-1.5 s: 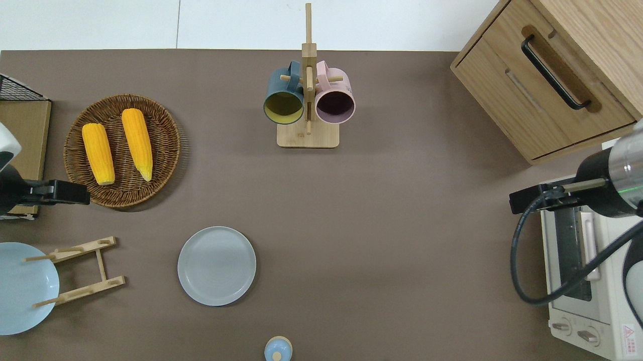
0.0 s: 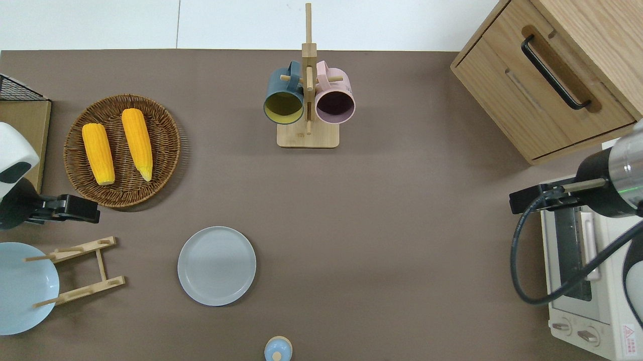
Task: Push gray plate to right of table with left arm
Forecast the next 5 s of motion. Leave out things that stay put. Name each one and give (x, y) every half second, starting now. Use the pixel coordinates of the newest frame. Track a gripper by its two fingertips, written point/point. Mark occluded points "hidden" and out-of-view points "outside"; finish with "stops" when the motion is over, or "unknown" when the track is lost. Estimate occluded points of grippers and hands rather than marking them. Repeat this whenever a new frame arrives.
gray plate: (217, 266) (217, 266) (217, 266) (217, 266) (217, 266) (217, 266) (218, 265) (232, 261) (274, 252) (318, 245) (355, 242)
left gripper: (96, 206)/(99, 218) (120, 217)/(122, 228) (161, 239)/(161, 247) (194, 254)/(194, 261) (198, 259)/(198, 266) (200, 259)/(200, 266) (196, 258)/(196, 267) (211, 256)/(211, 265) (255, 250)/(255, 258) (301, 244)/(302, 252) (341, 242)/(343, 251)

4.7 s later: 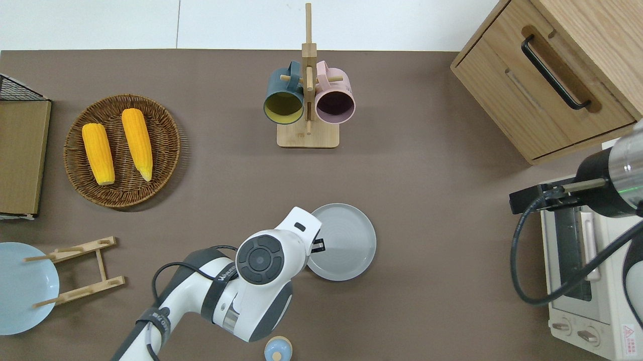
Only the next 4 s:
gray plate: (339, 242) (369, 243) (388, 250) (393, 252) stops
left gripper: (323, 241)/(325, 250) (356, 243)/(358, 252) (378, 250)/(380, 258) (383, 251)/(385, 259) (385, 248)/(387, 256) (372, 237)/(374, 246) (308, 212)/(309, 223) (225, 198)/(226, 210) (175, 192)/(174, 204)

